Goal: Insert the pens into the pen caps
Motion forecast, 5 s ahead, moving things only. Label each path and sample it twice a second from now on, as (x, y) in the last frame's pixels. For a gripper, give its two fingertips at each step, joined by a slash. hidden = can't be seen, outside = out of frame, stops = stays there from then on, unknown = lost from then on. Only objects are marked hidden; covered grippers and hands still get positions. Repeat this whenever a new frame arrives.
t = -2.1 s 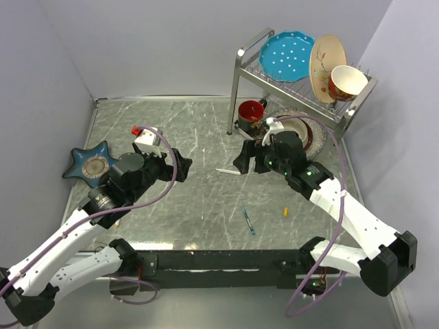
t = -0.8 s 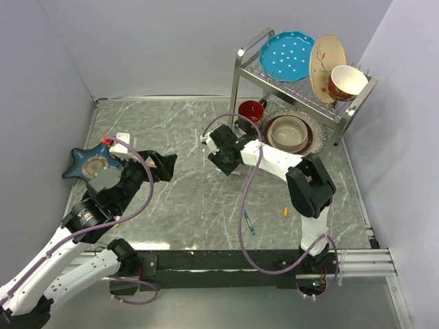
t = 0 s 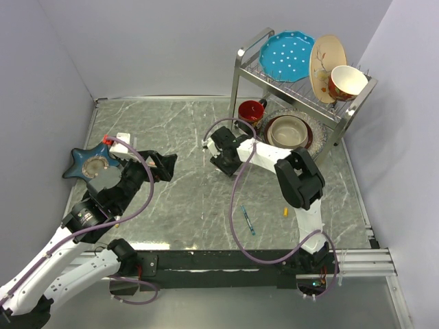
white pen with pink tip: (228, 171) (229, 172) (219, 182) (213, 182) (207, 182) (206, 183) (206, 185) (208, 186) (214, 184) (220, 185) (226, 186)
robot's left gripper: (150, 151)/(175, 154) (150, 154)/(174, 156) (170, 181)/(187, 177) (190, 181)/(204, 177) (190, 179)/(204, 174) (190, 171)/(204, 169) (199, 173)/(206, 172) (205, 173)/(205, 173) (190, 169)/(205, 165) (151, 134)/(173, 131) (155, 146)/(167, 148)
robot's right gripper: (229, 175)/(233, 170) (230, 176)/(231, 175) (220, 184)/(221, 183) (206, 184)/(207, 183) (206, 183)/(207, 182) (206, 184)/(207, 183) (204, 186)/(206, 185) (203, 193)/(207, 190) (210, 194)/(211, 194) (222, 193)/(223, 192) (225, 195)/(226, 194)

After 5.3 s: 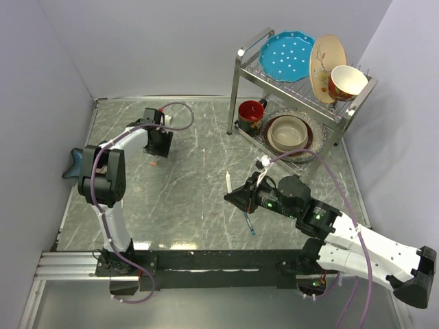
white pen with pink tip: (229, 186) (232, 186) (237, 188) (240, 188) (240, 188) (241, 188) (234, 193) (214, 200) (202, 202) (201, 200) (201, 198)
pink pen cap: (154, 163) (154, 163) (154, 165) (153, 168) (154, 167) (154, 166) hidden (200, 166) (199, 168) stops
robot's left gripper: (155, 154)/(166, 157) (152, 156)/(164, 159) (151, 163)/(164, 165) (151, 170)/(163, 172) (149, 167)/(160, 169) (154, 167)/(156, 167) (165, 178)/(165, 178) (200, 167)/(200, 167) (199, 170)/(200, 170) stops
robot's right gripper: (225, 195)/(226, 194) (228, 195)/(229, 194) (232, 196)/(233, 194) (235, 197)/(236, 196) (235, 198)/(236, 196) (236, 197)/(237, 196) (232, 199)/(233, 198) (211, 210)/(212, 209) (198, 210)/(199, 209) stops

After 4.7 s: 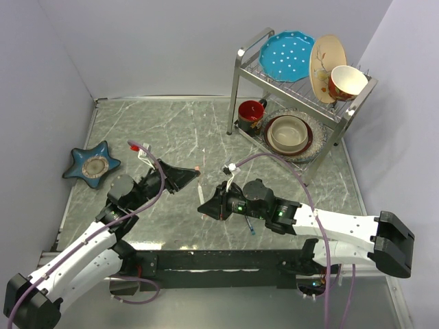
white pen with pink tip: (201, 199) (200, 197) (200, 198) (200, 200) (199, 198) (199, 196) (200, 196) (200, 196) (198, 195) (195, 195) (192, 194)
pink pen cap: (198, 170) (197, 171) (196, 171) (194, 169) (194, 170) (194, 171) (193, 169) (194, 170) (192, 172) (187, 172) (184, 173)
robot's left gripper: (198, 171)/(198, 171) (198, 173)/(198, 173) (196, 174)/(197, 174) (195, 169)/(195, 169) (195, 171)/(196, 171) (194, 175)/(194, 175) (194, 170)/(194, 170) (194, 171)/(194, 172) (192, 173)/(192, 173) (188, 174)/(188, 174) (185, 174)/(186, 174)
robot's right gripper: (198, 208)/(200, 207) (198, 207)/(199, 206) (197, 206)/(198, 205) (196, 208)/(197, 207) (196, 207)/(197, 206) (196, 204)/(198, 203) (196, 204)/(198, 203) (197, 204)/(198, 203) (196, 202)/(197, 201) (194, 202)/(195, 201) (190, 203)/(192, 202)

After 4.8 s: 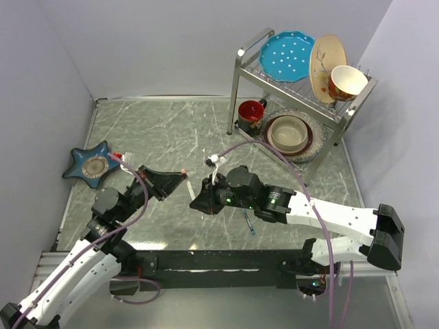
white pen with pink tip: (193, 195) (191, 192) (190, 187) (197, 190) (199, 194) (199, 195) (199, 200) (203, 202) (200, 199) (198, 198) (196, 195)
pink pen cap: (184, 173) (185, 173) (183, 169) (190, 173) (194, 178) (195, 179) (195, 184) (195, 186) (193, 182) (192, 181) (190, 178)
robot's left gripper: (186, 174)/(186, 174) (186, 175)/(186, 175) (184, 177)/(187, 178) (183, 174)/(191, 180) (190, 169)/(197, 175) (192, 170)/(196, 174) (195, 180)/(195, 180) (196, 183)/(196, 183) (193, 179)/(193, 180) stops
robot's right gripper: (191, 203)/(192, 202) (190, 200)/(191, 199) (189, 197)/(190, 195) (194, 198)/(195, 196) (197, 206)/(198, 204) (196, 206)/(197, 204) (196, 210)/(197, 208) (201, 210)/(203, 208) (199, 206)/(200, 205) (197, 206)/(197, 204) (195, 203)/(195, 201)

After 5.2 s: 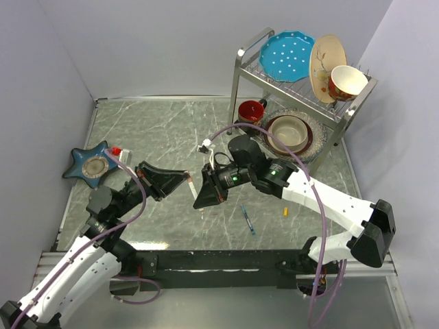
white pen with pink tip: (195, 194) (196, 187) (198, 174) (203, 160) (203, 167) (203, 178) (202, 183) (203, 185) (204, 185) (204, 180) (204, 176)
pink pen cap: (189, 177) (190, 171) (196, 157) (204, 142) (203, 149) (202, 161) (201, 166) (199, 169) (193, 168) (191, 162) (193, 159)
robot's left gripper: (190, 177)/(190, 177) (191, 173)/(191, 173) (196, 165)/(196, 165) (198, 185)/(202, 191) (182, 157)/(192, 173) (193, 144)/(203, 159) (201, 149)/(207, 160) (205, 169)/(205, 169) (198, 161)/(199, 161) (199, 160)/(199, 160) (200, 154)/(200, 155)
robot's right gripper: (193, 202)/(194, 201) (195, 198)/(196, 196) (194, 192)/(195, 190) (198, 167)/(199, 165) (199, 173)/(199, 171) (197, 189)/(197, 186) (196, 192)/(196, 189) (199, 198)/(199, 196) (203, 189)/(203, 187) (201, 189)/(201, 187) (204, 183)/(204, 182)

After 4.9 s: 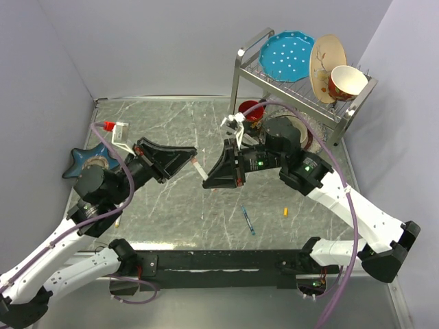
white pen with pink tip: (204, 175) (202, 180) (197, 179) (194, 180) stops
pink pen cap: (193, 158) (196, 163) (194, 163) (191, 167) (191, 171) stops
blue pen: (248, 220) (248, 220) (248, 220) (248, 220) (248, 220) (248, 220) (248, 220) (247, 221) (222, 197) (205, 183) (201, 179)
robot's left gripper: (198, 153)/(199, 153) (204, 167)/(204, 167) (194, 165)/(195, 165) (190, 167)/(193, 167) (181, 164)/(200, 158) (174, 167)/(194, 165) (168, 171)/(187, 173) (167, 173)/(186, 175) (188, 189)/(197, 193) (198, 187)/(202, 190) (206, 189)/(206, 189)
robot's right gripper: (203, 181)/(203, 179) (225, 191)/(232, 182) (239, 195)/(250, 187) (245, 191)/(258, 188) (254, 192)/(268, 192) (252, 200)/(261, 200) (240, 210)/(246, 209) (244, 210)/(244, 210) (222, 182)/(222, 182) (204, 168)/(204, 168) (201, 165)/(201, 165)

